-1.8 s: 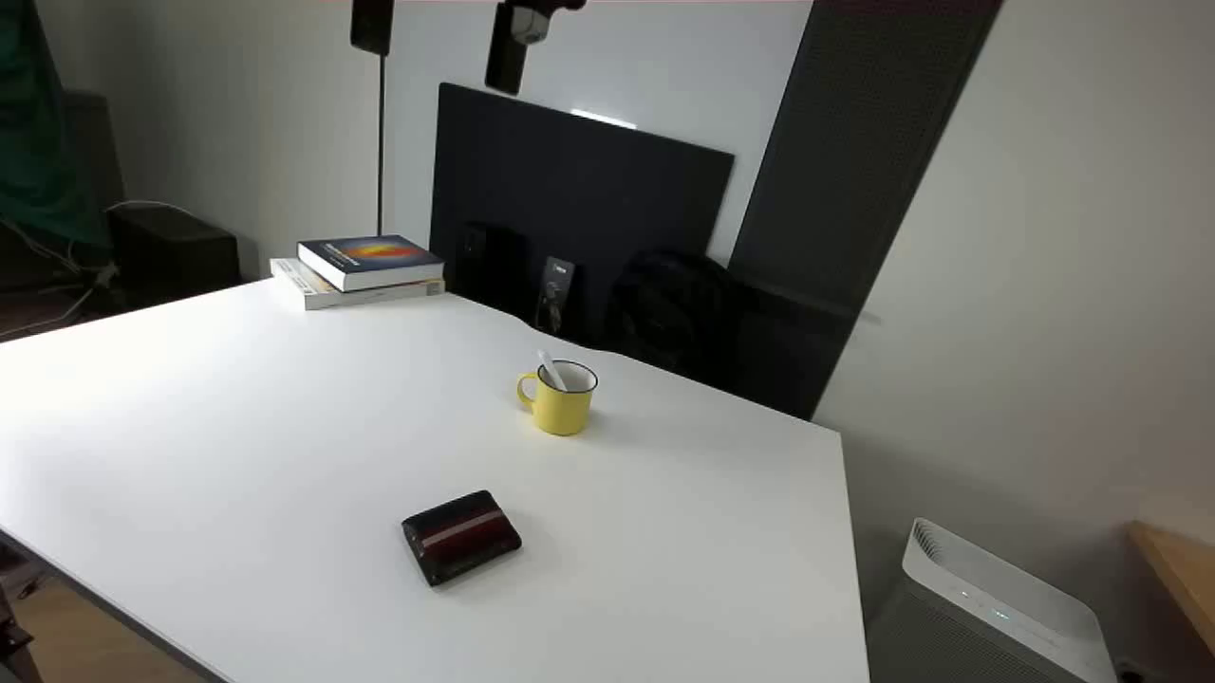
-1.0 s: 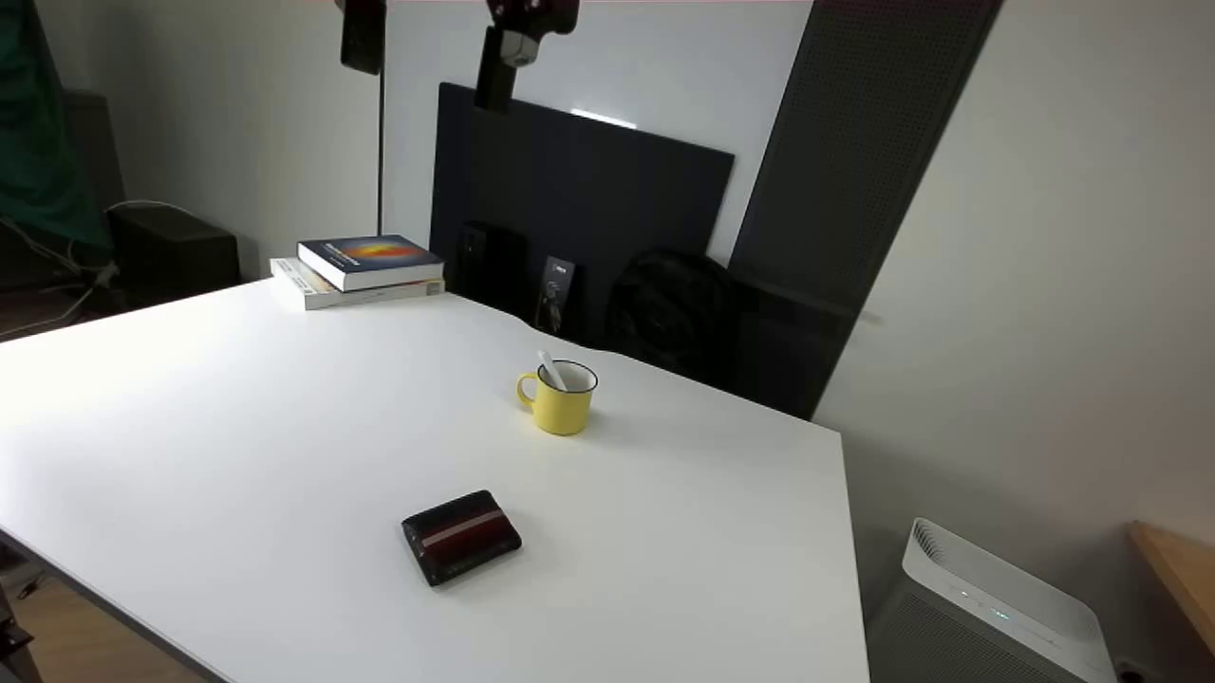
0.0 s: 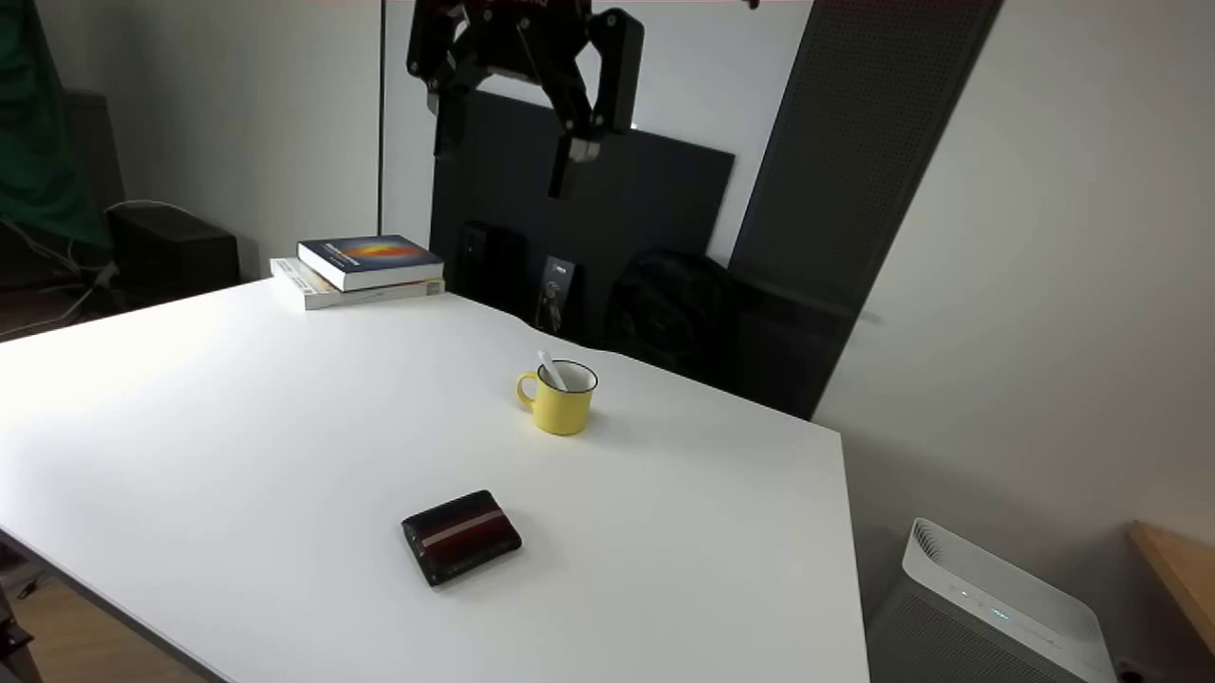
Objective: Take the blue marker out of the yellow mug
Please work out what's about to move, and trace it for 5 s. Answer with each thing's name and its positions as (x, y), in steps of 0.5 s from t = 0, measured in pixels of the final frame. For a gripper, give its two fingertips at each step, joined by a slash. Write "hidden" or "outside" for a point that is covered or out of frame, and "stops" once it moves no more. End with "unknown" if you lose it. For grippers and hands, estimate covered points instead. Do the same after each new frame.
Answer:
gripper: (555, 198)/(453, 161) (557, 201)/(455, 164) (602, 315)/(515, 277) (646, 377)/(553, 356) (697, 356)/(609, 367) (641, 343)/(568, 353) (640, 342)/(567, 352) (641, 360)/(571, 371) (633, 373)/(576, 387) (592, 348)/(545, 367) (579, 348)/(536, 369)

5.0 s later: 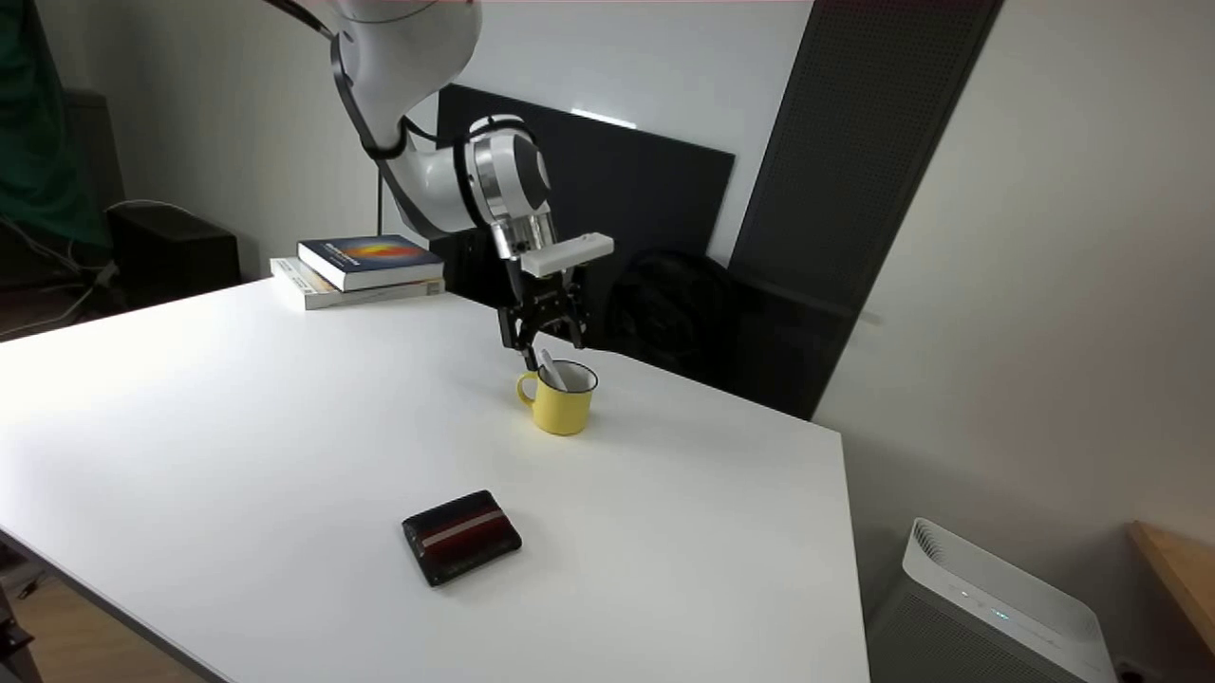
white marker with blue cap: (560, 385) (560, 385) (560, 385) (560, 384) (560, 383) (564, 383) (571, 380) (580, 371) (590, 356) (574, 325) (529, 325)
gripper: (579, 348)/(536, 369) (576, 350)/(536, 372) (577, 345)/(537, 367) (576, 341)/(537, 364) (575, 339)/(536, 362) (569, 348)/(545, 363) (561, 358)/(553, 362) (570, 349)/(562, 353) (587, 329)/(578, 332) (576, 293)/(567, 295) (530, 291)/(522, 293)

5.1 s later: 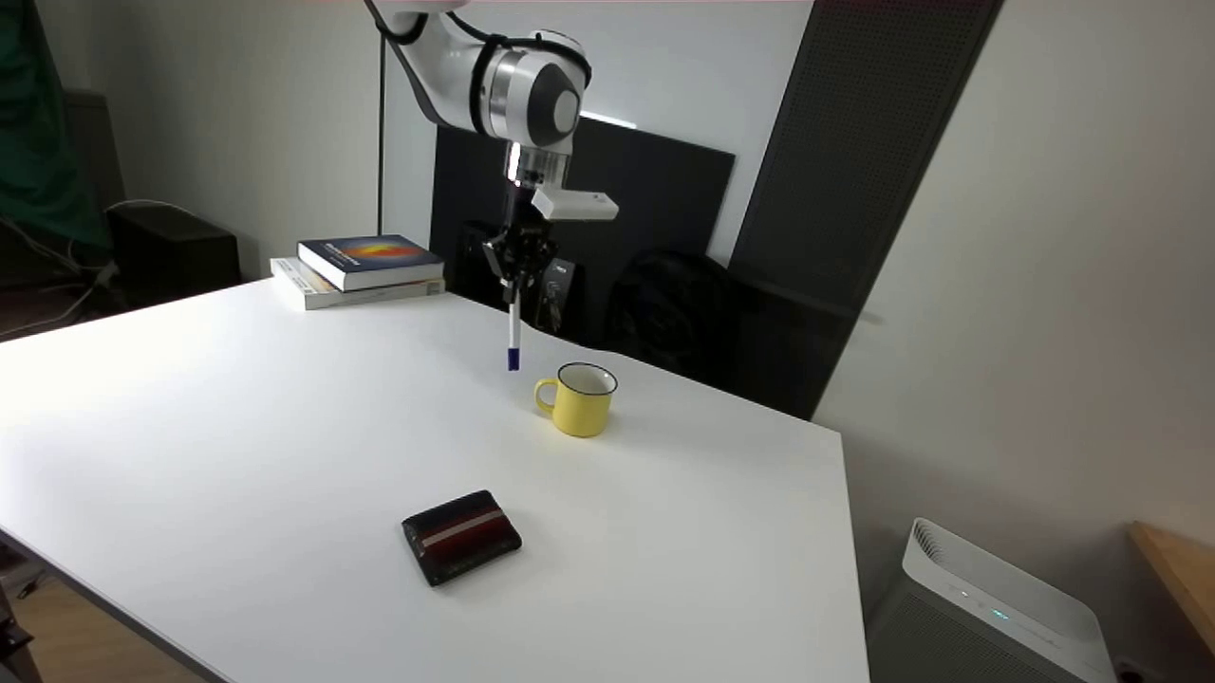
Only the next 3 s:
white marker with blue cap: (514, 330) (470, 359) (427, 393) (429, 398) (431, 404) (433, 421) (438, 425)
gripper: (519, 299)/(511, 301) (482, 327)/(474, 327) (445, 360)/(438, 358) (440, 369)/(433, 366) (457, 375)/(433, 369) (483, 370)/(446, 366) (517, 352)/(479, 358)

